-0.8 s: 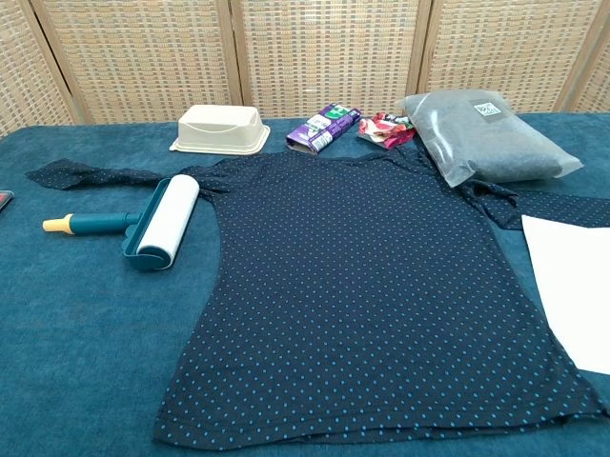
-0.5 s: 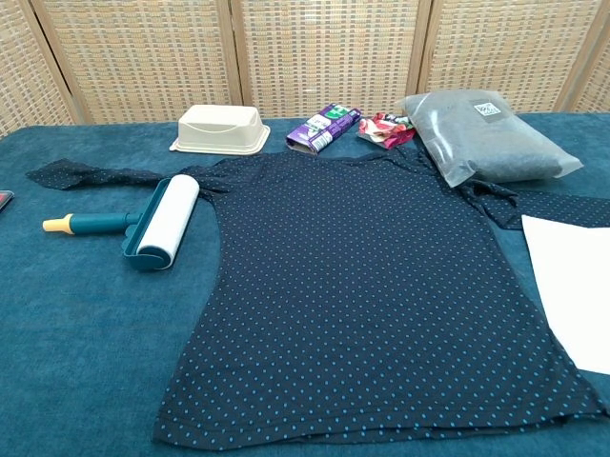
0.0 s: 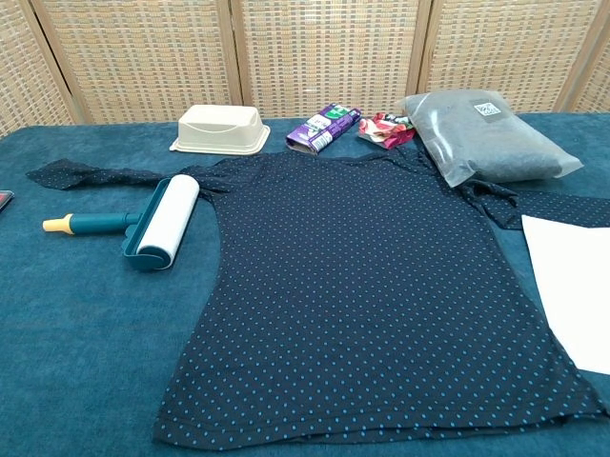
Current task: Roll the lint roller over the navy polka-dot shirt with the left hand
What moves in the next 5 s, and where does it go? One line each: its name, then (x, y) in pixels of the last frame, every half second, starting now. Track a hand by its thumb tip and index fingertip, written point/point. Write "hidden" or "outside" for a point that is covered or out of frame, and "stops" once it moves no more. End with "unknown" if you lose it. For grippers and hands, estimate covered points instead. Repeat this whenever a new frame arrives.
teal lint roller: (145, 223) (145, 223) (145, 223) (145, 223) (145, 223) (145, 223) (145, 223) (148, 217) (162, 198) (186, 187) (198, 196)
left robot hand: outside outside outside (32, 202)/(44, 172) (70, 210)/(75, 191) (85, 219)/(91, 202) (92, 234)/(101, 214) (99, 232)/(104, 211) (111, 210)/(116, 190) (134, 189)/(141, 170) (147, 190)/(156, 173)

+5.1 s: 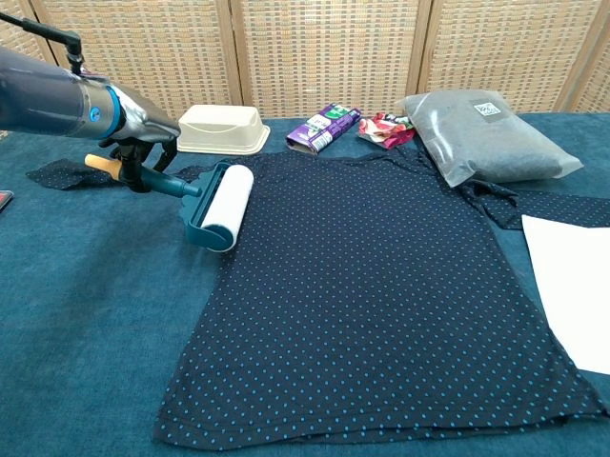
teal lint roller: (197, 198) (216, 211) (269, 219) (291, 223) (242, 220) (209, 216) (252, 222) (338, 238) (312, 237) (236, 216) (178, 204)
left robot hand: (147, 190)/(155, 173) (166, 204)/(177, 185) (217, 214)/(230, 194) (237, 221)/(250, 200) (186, 220)/(200, 198) (154, 214)/(168, 192) (196, 222)/(210, 199) (281, 242)/(295, 218) (257, 239)/(271, 215) (180, 216)/(192, 194) (122, 203)/(132, 182)

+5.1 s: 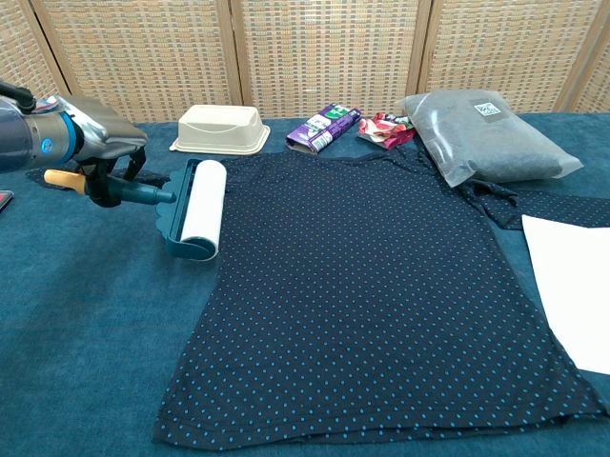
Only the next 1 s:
teal lint roller: (172, 205) (180, 225) (180, 225)
left robot hand: (115, 204)/(126, 183) (122, 206)/(164, 139) (28, 223)/(49, 109)

